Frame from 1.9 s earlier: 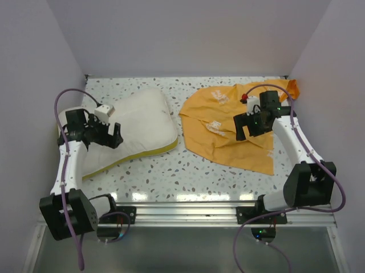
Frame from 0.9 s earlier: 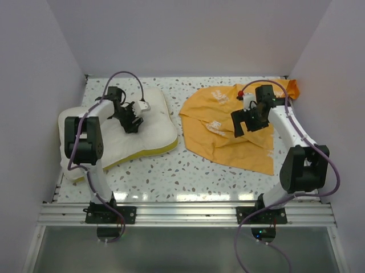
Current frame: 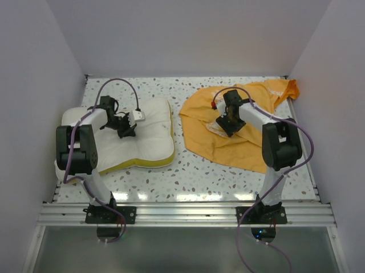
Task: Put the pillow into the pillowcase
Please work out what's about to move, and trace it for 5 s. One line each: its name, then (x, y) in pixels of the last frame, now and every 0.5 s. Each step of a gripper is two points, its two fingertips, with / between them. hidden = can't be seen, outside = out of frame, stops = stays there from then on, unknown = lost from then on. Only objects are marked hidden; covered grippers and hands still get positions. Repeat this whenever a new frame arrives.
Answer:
white pillow with yellow edge: (117, 139) (117, 139) (124, 145) (154, 152) (174, 151) (174, 136) (177, 136) (182, 138) (185, 141) stops
orange pillowcase: (235, 124) (235, 124) (234, 123) (235, 121) (236, 120) (236, 119) (237, 120) (238, 122) (238, 128) (236, 132) (234, 133)
robot's left gripper: (135, 135)/(135, 135) (136, 136)/(136, 136) (138, 140)/(138, 140) (173, 151)/(173, 151) (194, 142)/(194, 142) (187, 117)/(188, 117) (189, 116)/(190, 116) (201, 113)/(202, 113) (202, 121)/(203, 121) (161, 99)/(172, 107) (147, 115)/(157, 122)
robot's right gripper: (230, 136)/(237, 130) (241, 130)/(241, 130) (242, 119)/(242, 119) (241, 115)/(241, 115) (240, 113)/(240, 113) (237, 126)/(237, 126) (227, 129)/(227, 129) (214, 127)/(214, 127) (205, 130)/(205, 130) (206, 148)/(206, 148) (194, 123)/(204, 115)

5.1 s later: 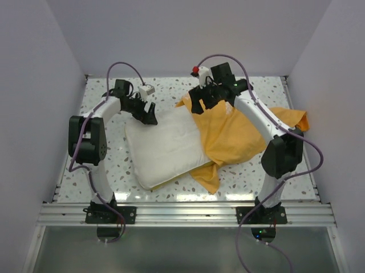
white pillow with yellow edge: (185, 142) (185, 142) (185, 142) (187, 141) (188, 141) (189, 137) (190, 136) (190, 135) (191, 136) (192, 136) (194, 132)
orange pillowcase: (234, 133) (234, 133) (234, 133) (231, 128) (227, 123) (221, 113) stops
robot's left gripper: (147, 116)/(157, 123) (148, 115)/(157, 123) (148, 116)/(158, 124) (147, 117)/(157, 125) (161, 125)/(161, 125) (163, 120)/(163, 120) (143, 113)/(154, 119) (186, 138)/(195, 155) (194, 143)/(204, 159) (201, 148)/(210, 164) (202, 138)/(202, 138)
robot's right gripper: (192, 112)/(203, 104) (184, 105)/(200, 99) (180, 103)/(196, 98) (184, 103)/(185, 103) (170, 105)/(170, 105) (151, 105)/(155, 105) (204, 106)/(216, 101) (240, 149)/(255, 145) (239, 154)/(247, 154) (236, 148)/(236, 148) (228, 144)/(228, 144)

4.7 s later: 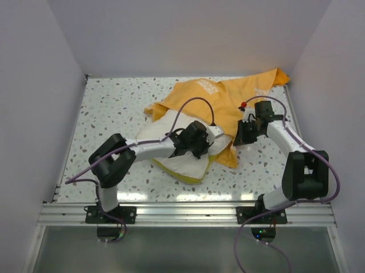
white pillow with yellow edge: (192, 134) (196, 129) (198, 129) (195, 138) (194, 139) (193, 143) (193, 158) (192, 163) (190, 167) (191, 168) (199, 158)
orange pillowcase: (220, 111) (223, 115) (226, 121) (228, 134) (228, 135) (226, 140) (224, 154) (226, 161) (229, 166) (230, 168) (225, 150)
robot's left gripper: (206, 150)/(206, 151) (206, 126)/(206, 127) (199, 139)/(199, 139) (177, 134)/(185, 145) (154, 126)/(166, 132) (144, 139)/(156, 138) (160, 136)/(160, 136) (151, 143)/(155, 145) (144, 126)/(155, 133) (159, 137)/(164, 140) (176, 132)/(176, 132)
robot's right gripper: (234, 144)/(234, 144) (214, 145)/(215, 145) (211, 154)/(212, 153) (201, 119)/(212, 113) (198, 119)/(199, 118) (182, 120)/(183, 120) (156, 146)/(156, 146) (178, 135)/(189, 127) (178, 119)/(191, 113) (178, 126)/(178, 126) (149, 112)/(149, 112)

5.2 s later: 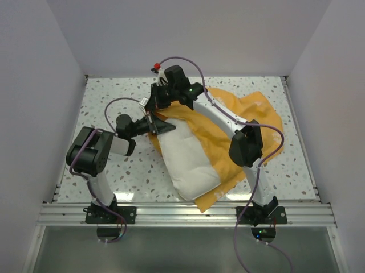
white pillow with yellow edge: (204, 150) (204, 143) (205, 143) (206, 138) (204, 123) (203, 118) (202, 116) (200, 113) (201, 113) (200, 114) (197, 114)
orange pillowcase: (222, 138) (220, 130) (220, 130) (219, 127) (219, 115) (222, 112) (222, 111) (220, 110) (220, 110) (219, 111) (214, 111)
robot's left gripper: (176, 127)/(176, 127) (159, 130)/(162, 129) (184, 142)/(189, 162) (198, 157)/(199, 158) (190, 134)/(190, 134) (190, 127)/(190, 127) (189, 124)/(189, 124) (187, 117)/(187, 117) (187, 118)/(187, 118) (186, 119)/(186, 119) (185, 123)/(185, 123)
robot's right gripper: (145, 109)/(145, 109) (146, 108)/(159, 104) (219, 126)/(234, 122) (219, 127)/(232, 126) (243, 135)/(257, 142) (248, 135)/(256, 144) (249, 133)/(250, 134) (249, 132)/(254, 142) (254, 119)/(255, 127) (257, 114)/(256, 121) (254, 121)/(254, 121)

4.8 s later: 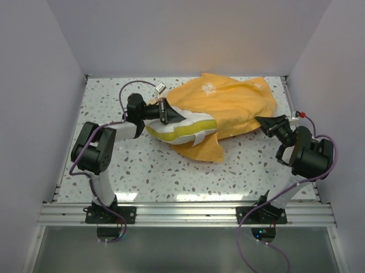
white pillow with yellow edge: (200, 114) (193, 114) (182, 110) (184, 123) (185, 125) (186, 126) (184, 130) (181, 136) (180, 139) (180, 140) (186, 145)
orange pillowcase: (218, 111) (207, 111) (199, 109) (200, 116) (201, 118) (202, 119) (203, 122) (202, 127) (202, 131) (203, 131) (204, 133)
robot's left gripper: (186, 119)/(186, 119) (184, 125)/(184, 125) (172, 115)/(172, 115) (166, 135)/(167, 135) (169, 138)/(169, 138) (171, 138)/(171, 138) (176, 137)/(176, 137) (158, 140)/(162, 145) (141, 122)/(151, 127) (144, 128)/(148, 129) (160, 121)/(160, 121)
robot's right gripper: (256, 117)/(256, 119) (223, 125)/(224, 125) (213, 117)/(213, 117) (216, 138)/(224, 139) (198, 124)/(208, 119) (197, 127)/(197, 127) (177, 134)/(177, 134) (182, 114)/(190, 112) (170, 102)/(183, 96) (173, 110)/(173, 110) (156, 114)/(157, 114)

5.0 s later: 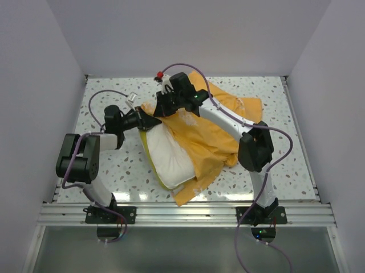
white pillow with yellow edge: (186, 146) (183, 151) (180, 157) (188, 161) (190, 161) (190, 161) (203, 149) (218, 137) (224, 137) (245, 148) (253, 153)
orange pillowcase: (204, 133) (202, 136) (200, 140) (206, 144) (209, 143) (211, 141) (222, 129) (231, 115) (234, 112) (240, 122) (242, 127)
robot's left gripper: (161, 121)/(161, 121) (154, 133)/(157, 132) (131, 133)/(139, 133) (153, 145)/(153, 145) (151, 144)/(154, 144) (134, 114)/(143, 117) (152, 126)/(153, 127) (161, 150)/(162, 152) (148, 109)/(155, 112) (167, 111)/(173, 114) (193, 120)/(199, 121)
robot's right gripper: (153, 116)/(154, 116) (153, 121)/(153, 121) (168, 132)/(168, 132) (153, 133)/(153, 133) (163, 137)/(172, 131) (166, 177)/(171, 160) (188, 173)/(193, 158) (215, 150)/(226, 134) (186, 142)/(195, 129) (235, 158)/(235, 157) (238, 166)/(239, 166)

